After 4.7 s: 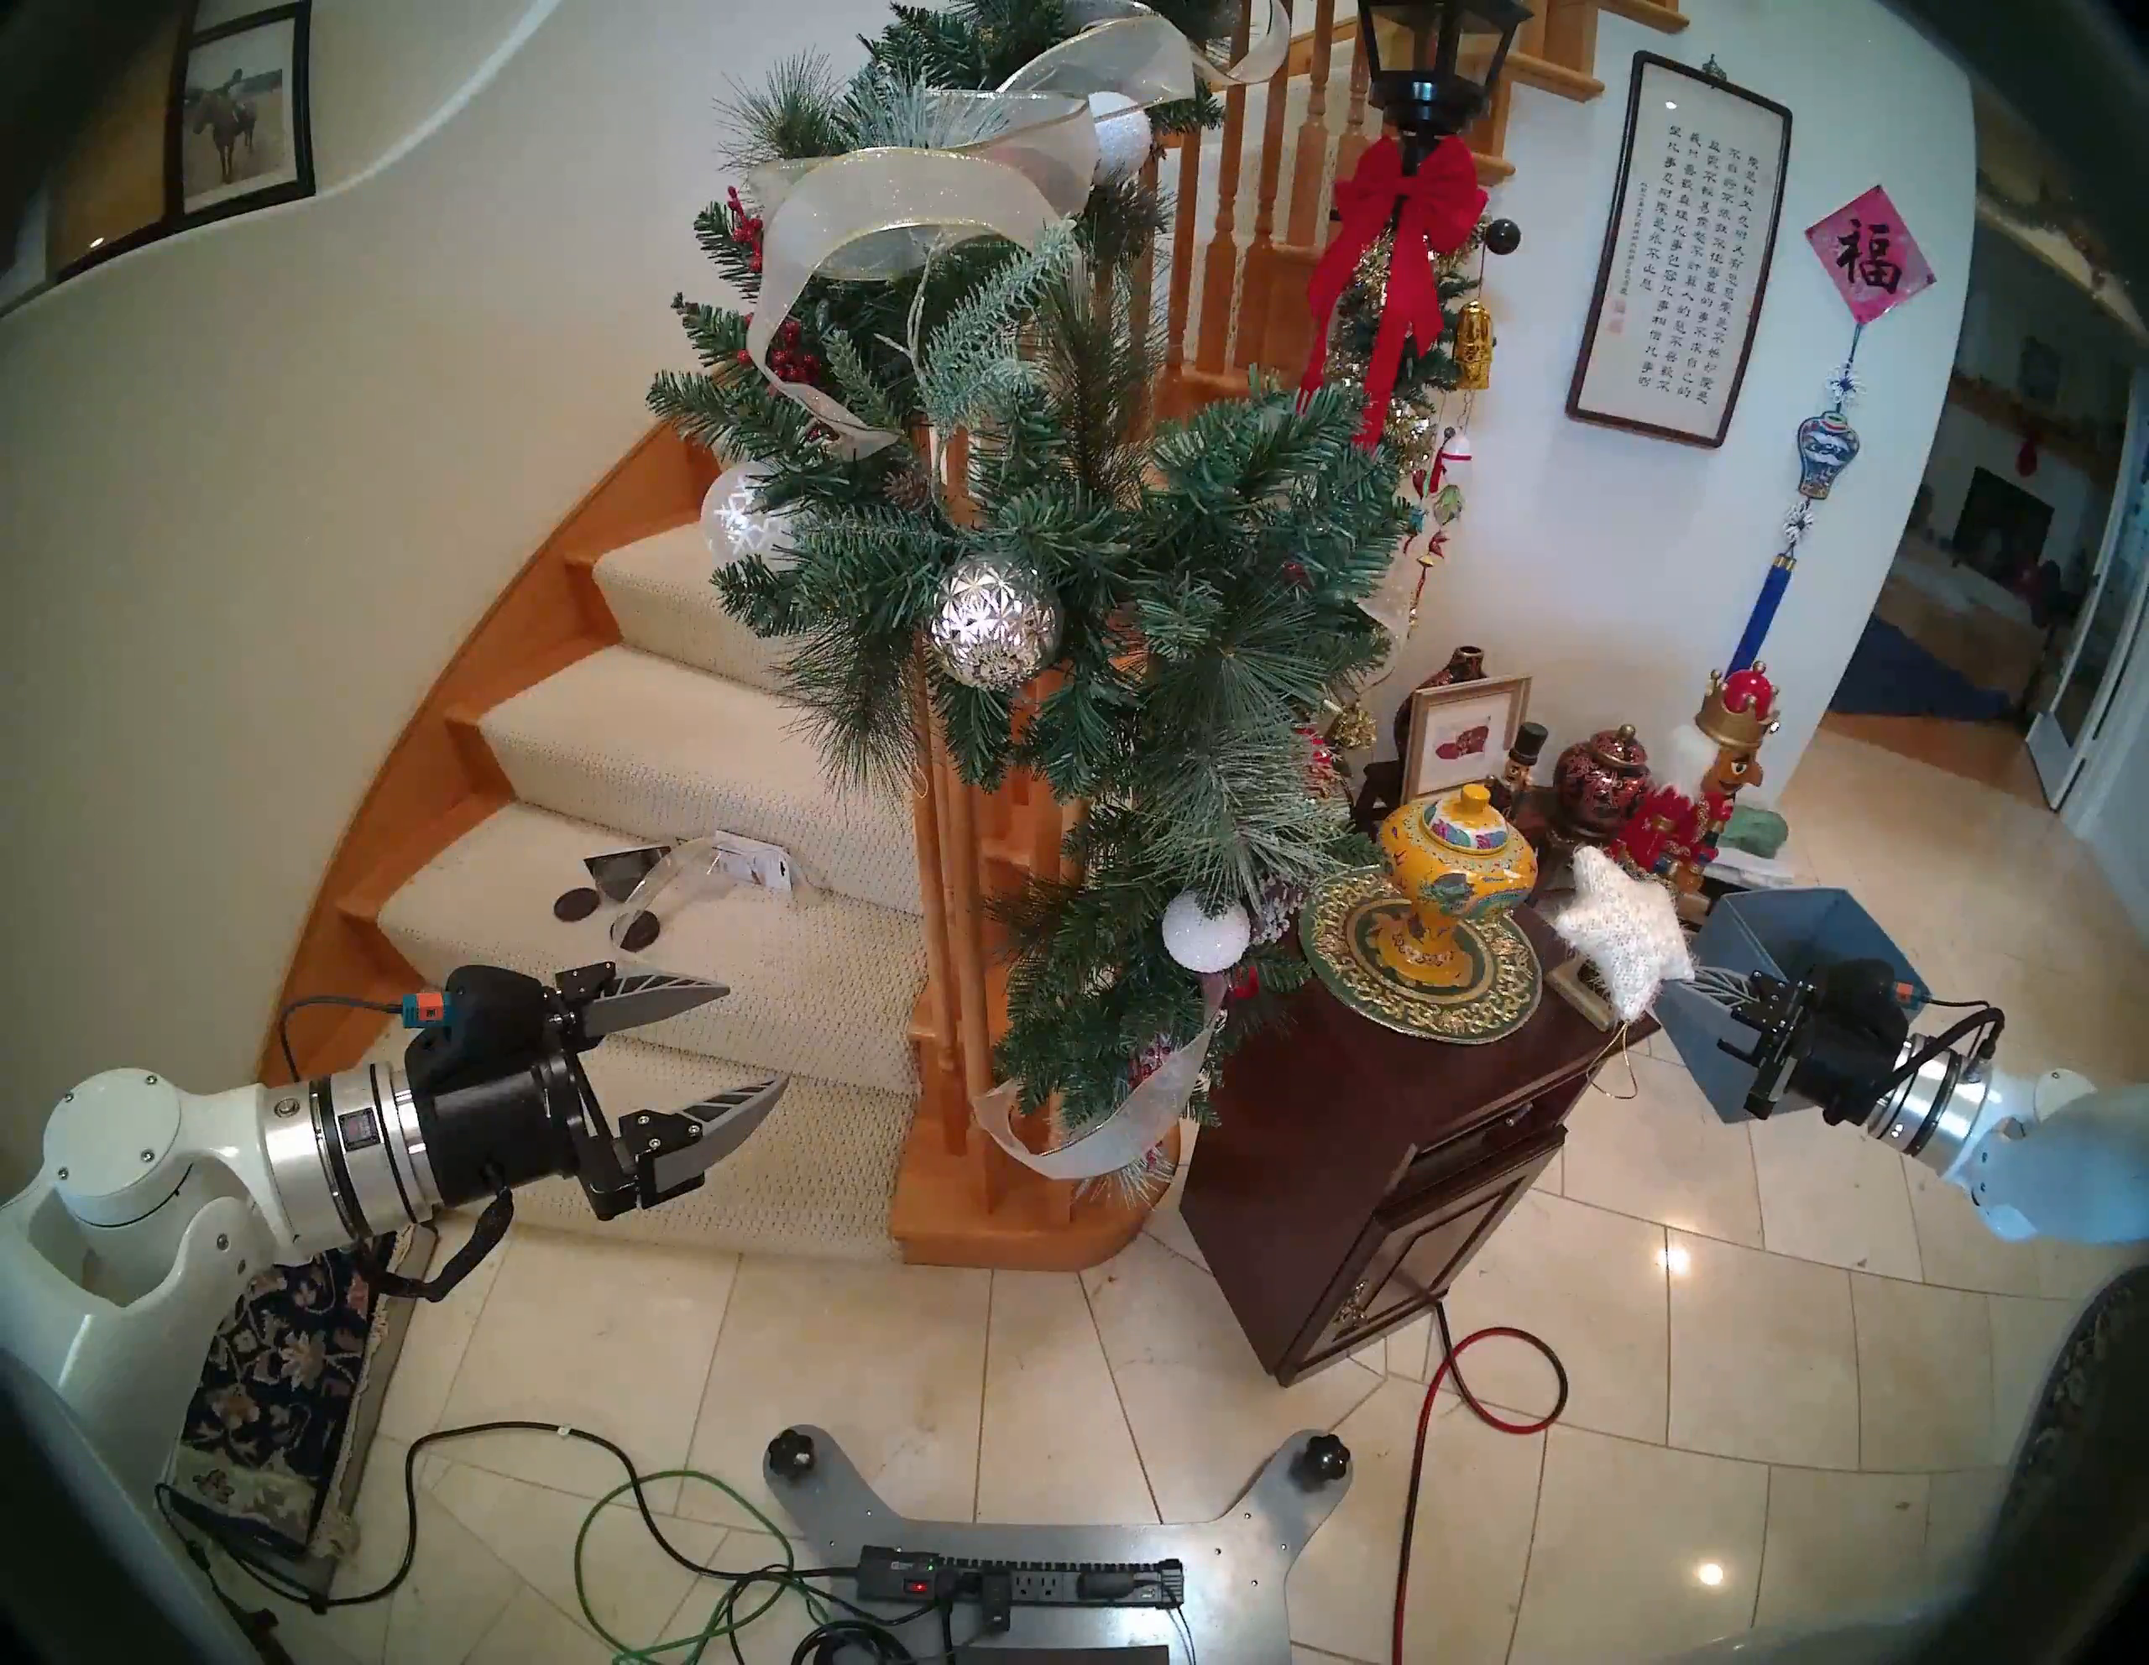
white star ornament: (1622, 930) (1611, 928) (1592, 920) (1575, 920) (1535, 922) (1489, 922) (1466, 907) (1457, 878) stops
robot's right gripper: (1722, 1000)/(1721, 1002) (1723, 998)/(1722, 1000) (1696, 982)/(1696, 984) (1677, 979)/(1675, 981) (1648, 974)/(1647, 976) (1598, 977)/(1598, 979) (1577, 964)/(1576, 967) (1565, 933)/(1564, 936) stops

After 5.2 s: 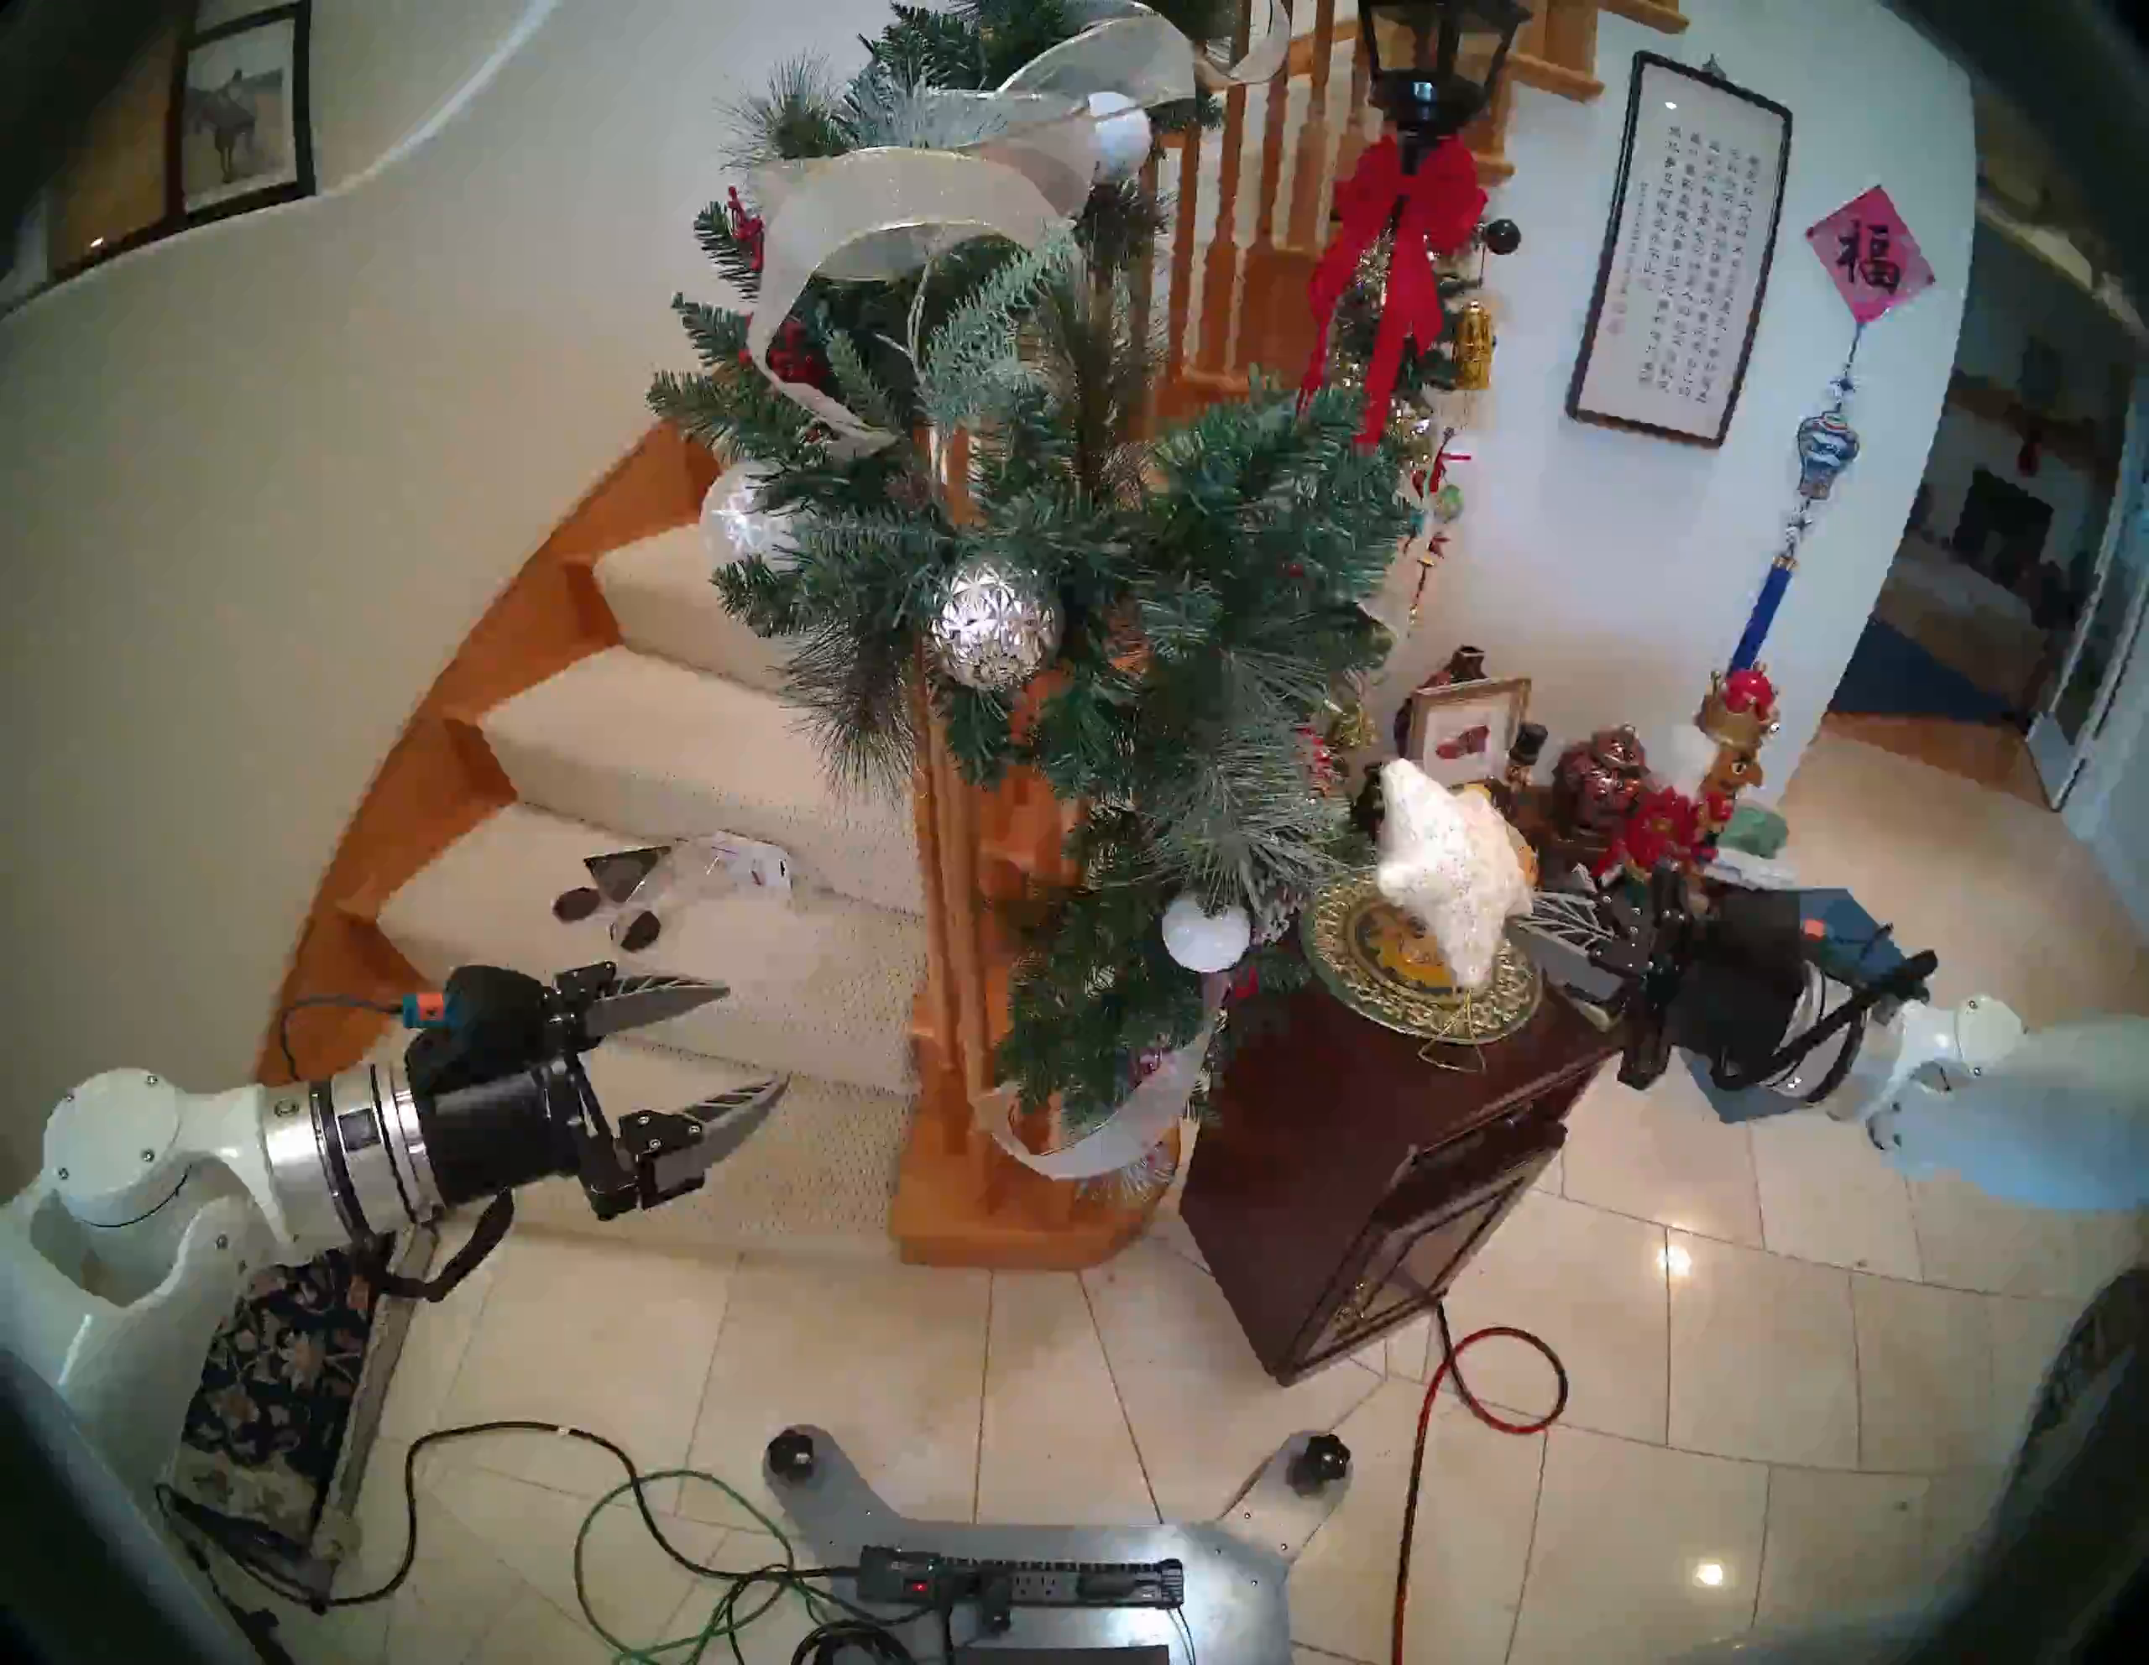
white star ornament: (1454, 866) (1454, 863) (1457, 863) (1457, 863) (1458, 863) (1459, 863) (1461, 863) (1462, 863) (1464, 863) (1452, 837) (1430, 816)
robot's left gripper: (659, 1005)/(712, 1098) (693, 1050)/(741, 1150) (723, 1057)/(766, 1166) (777, 1064)/(816, 1182) (838, 1071)/(878, 1197) (879, 1069)/(922, 1194) (909, 1031)/(960, 1151) (932, 1009)/(991, 1121) (944, 994)/(1007, 1095) (958, 982)/(1023, 1077) (979, 978)/(1044, 1070)
robot's right gripper: (1560, 931)/(1560, 934) (1562, 931)/(1561, 933) (1563, 930)/(1563, 932) (1564, 930)/(1564, 933) (1566, 932)/(1565, 934) (1566, 933)/(1566, 936) (1567, 933)/(1567, 936) (1569, 933)/(1568, 935) (1571, 932)/(1570, 934) (1563, 905)/(1562, 908) (1534, 890)/(1533, 893)

